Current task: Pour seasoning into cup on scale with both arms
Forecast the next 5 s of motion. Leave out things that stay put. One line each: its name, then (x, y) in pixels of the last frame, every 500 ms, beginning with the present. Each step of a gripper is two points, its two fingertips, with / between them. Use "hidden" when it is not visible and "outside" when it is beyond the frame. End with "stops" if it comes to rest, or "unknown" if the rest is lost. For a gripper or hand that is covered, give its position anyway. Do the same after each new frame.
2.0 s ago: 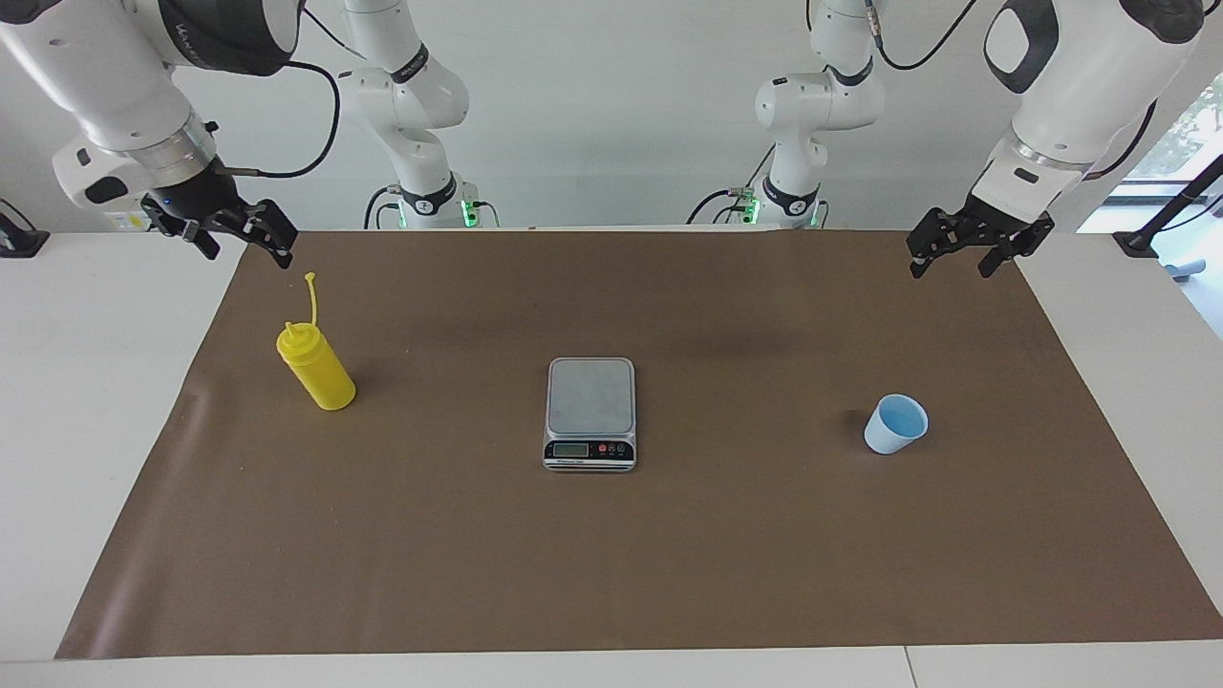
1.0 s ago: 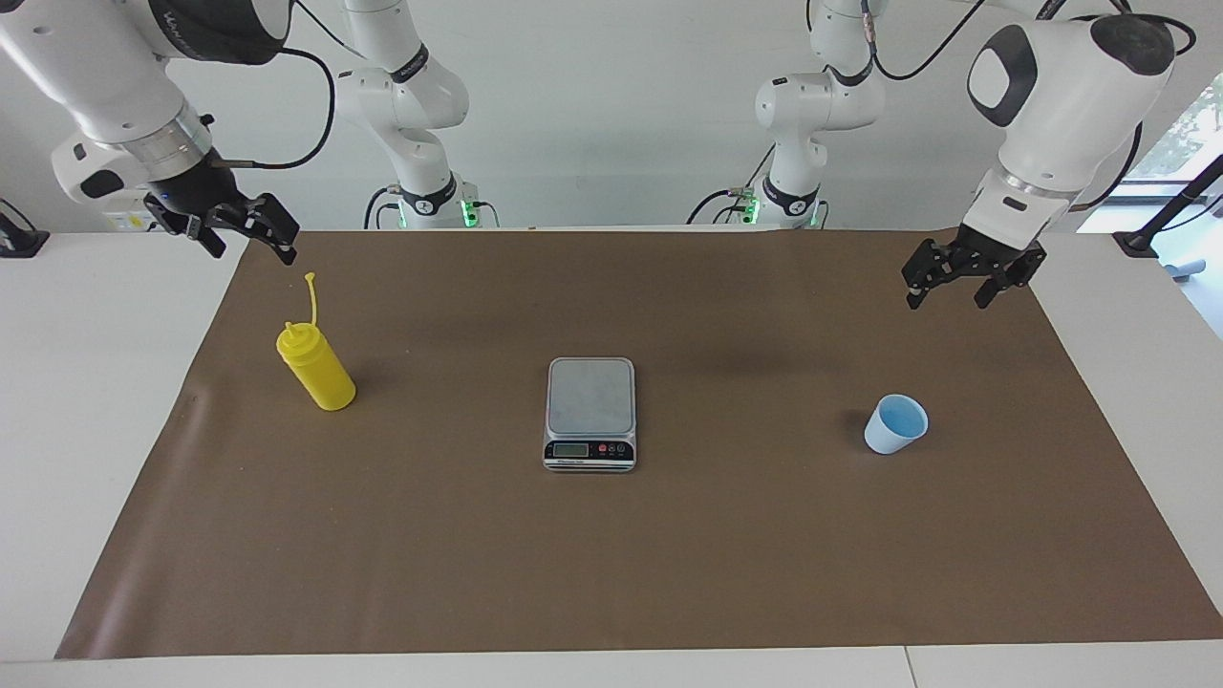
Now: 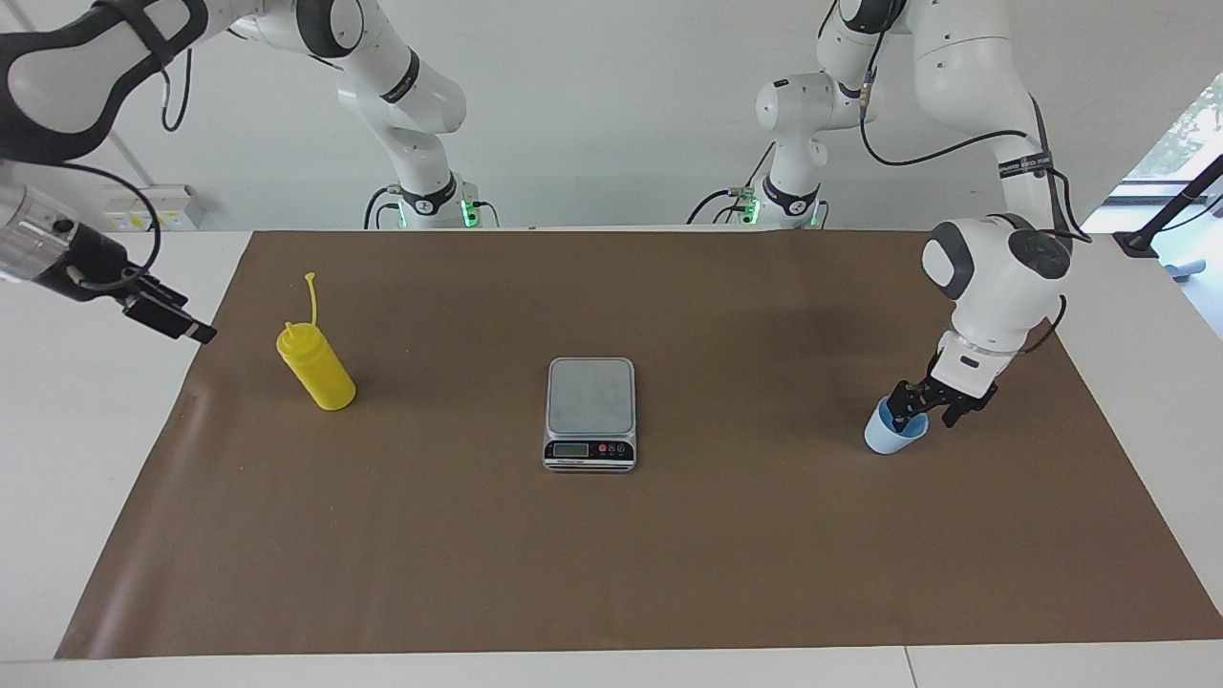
yellow squeeze bottle: (317, 365) (317, 365) (317, 365) (317, 365) (317, 365) (317, 365) (317, 365) (319, 368) (331, 369) (381, 372) (451, 377)
light blue cup: (894, 424) (894, 424) (826, 404) (695, 384) (618, 377) (597, 388) stops
robot's left gripper: (903, 427)/(951, 422) (914, 429)/(917, 428) (848, 405)/(850, 404) (707, 380)/(709, 379) (633, 379)/(635, 378) (615, 388)/(617, 388) (607, 391)/(617, 389) (622, 373)/(675, 360) (756, 371)/(812, 359) (854, 329)/(913, 323) (902, 288)/(966, 284)
robot's right gripper: (181, 304)/(208, 334) (181, 332)/(172, 375) (252, 351)/(236, 398) (288, 343)/(271, 388) (306, 346)/(289, 390) (323, 362)/(305, 406) (329, 365)/(311, 406) (333, 372)/(321, 401) (339, 375)/(326, 405) (380, 376)/(372, 409) (440, 378)/(435, 413)

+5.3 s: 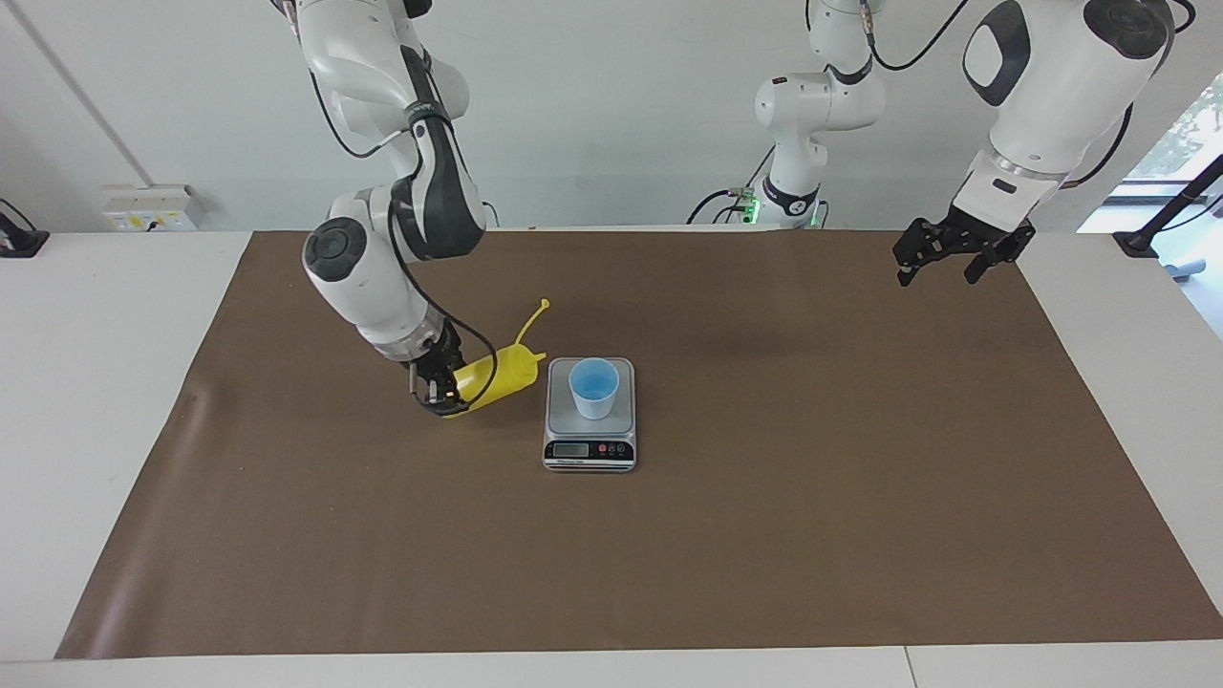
yellow squeeze bottle: (491, 378) (490, 379) (496, 387) (496, 383) (494, 384) (491, 388) (493, 390) (460, 377) (374, 352) (294, 335) (312, 356)
robot's left gripper: (910, 278)/(972, 275) (913, 276)/(975, 273) (915, 262)/(978, 261) (916, 255)/(979, 254) stops
robot's right gripper: (462, 374)/(461, 408) (464, 375)/(467, 408) (471, 381)/(475, 416) (464, 371)/(471, 406) (462, 374)/(468, 409) (460, 373)/(462, 409) (461, 373)/(461, 409) (460, 365)/(455, 402) (349, 342)/(336, 383) (308, 336)/(289, 372) (334, 362)/(317, 393)

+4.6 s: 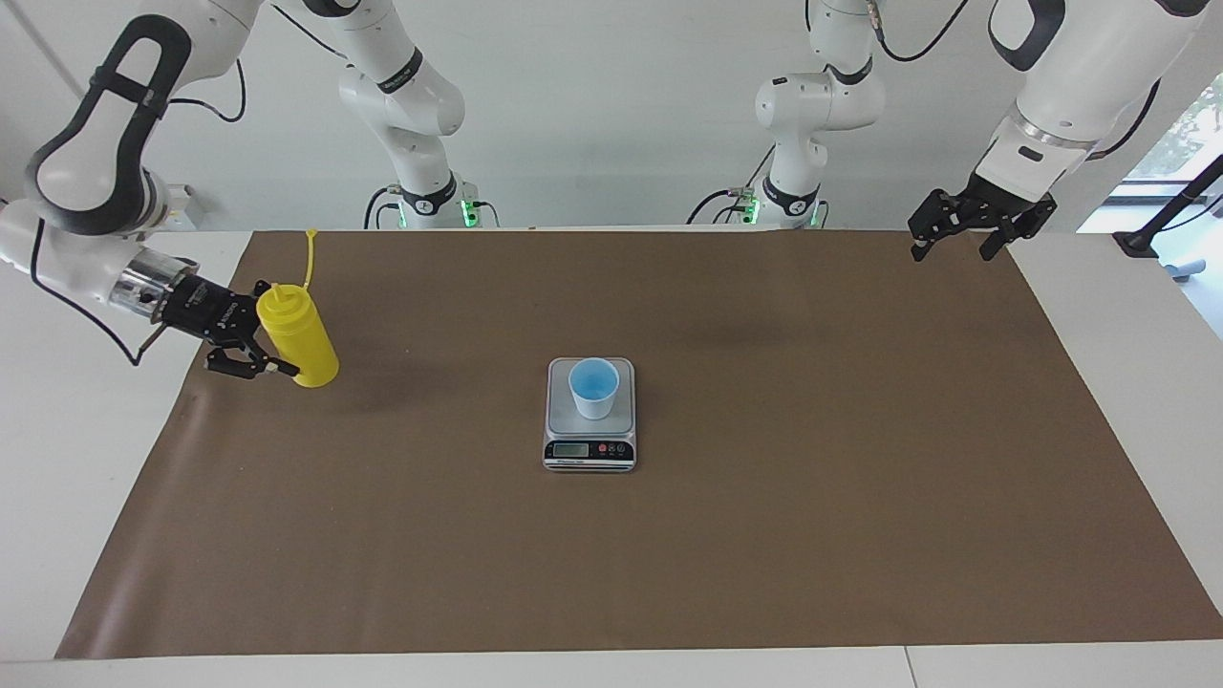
yellow squeeze bottle: (298, 333) (316, 362) (333, 371) stops
robot's right gripper: (316, 338)/(298, 371) (338, 368)/(321, 398) (351, 374)/(336, 404) (351, 370)/(330, 409) (304, 349)/(282, 390) (228, 299)/(213, 336) (230, 271)/(248, 293) (244, 260)/(305, 264) (241, 235)/(307, 240) (246, 239)/(312, 244) (250, 250)/(317, 253)

